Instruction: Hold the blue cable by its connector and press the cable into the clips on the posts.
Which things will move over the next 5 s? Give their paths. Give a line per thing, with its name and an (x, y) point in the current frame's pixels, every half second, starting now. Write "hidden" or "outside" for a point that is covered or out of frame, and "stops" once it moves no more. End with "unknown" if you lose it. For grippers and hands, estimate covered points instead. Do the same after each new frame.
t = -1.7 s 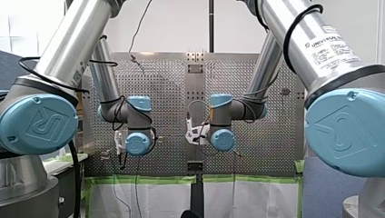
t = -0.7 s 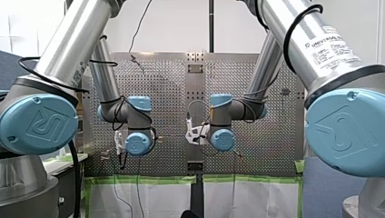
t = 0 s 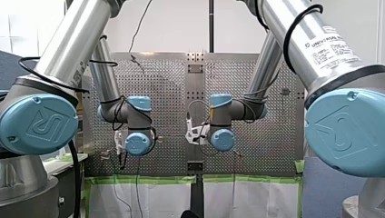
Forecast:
blue cable: (149, 155) (149, 155) (149, 155) (149, 155) (149, 156) (148, 157) (147, 158) (147, 157) (145, 155) (143, 148) (142, 137)
robot's left gripper: (151, 133) (151, 133) (151, 133) (151, 133) (151, 133) (151, 133) (151, 133) (149, 134) (147, 135) (143, 125) (141, 106)
robot's right gripper: (205, 129) (205, 129) (205, 129) (205, 129) (205, 129) (200, 140) (200, 141) (200, 141) (200, 142) (197, 118) (191, 93)

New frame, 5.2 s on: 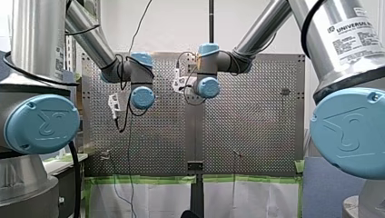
blue cable: (141, 132) (134, 121) (129, 116) (125, 111) (117, 106) (115, 106) (114, 107) (116, 109) stops
robot's left gripper: (141, 99) (134, 78) (127, 74) (123, 66) (121, 55) (120, 55) (119, 57) (119, 62) (116, 62) (116, 66) (116, 67)
robot's right gripper: (190, 85) (188, 81) (184, 72) (180, 60) (180, 53) (180, 50) (178, 57) (181, 58) (185, 58) (190, 62) (196, 66)

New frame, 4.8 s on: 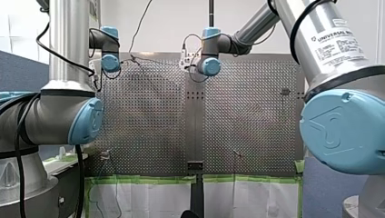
blue cable: (117, 111) (118, 111) (119, 111) (120, 111) (121, 111) (122, 111) (123, 111) (125, 111) stops

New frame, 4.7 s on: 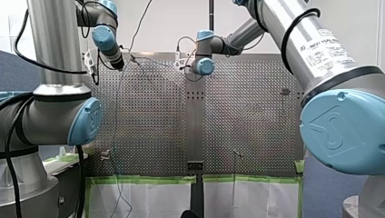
robot's left gripper: (119, 65) (121, 65) (122, 63) (121, 63) (123, 56) (126, 55) (126, 55) (127, 55) (129, 55) (129, 55) (131, 53)

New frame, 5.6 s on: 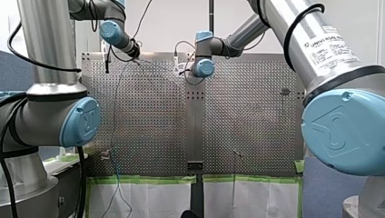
robot's left gripper: (137, 52) (139, 53) (140, 53) (142, 53) (143, 53) (143, 53) (144, 56) (148, 72) (153, 72) (160, 76) (163, 78)
robot's right gripper: (187, 72) (189, 80) (190, 85) (191, 89) (192, 93) (192, 96) (193, 100) stops

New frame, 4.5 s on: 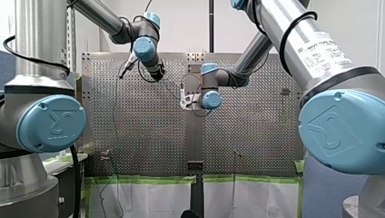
robot's left gripper: (160, 76) (163, 78) (165, 81) (166, 80) (168, 85) (171, 89) (171, 92) stops

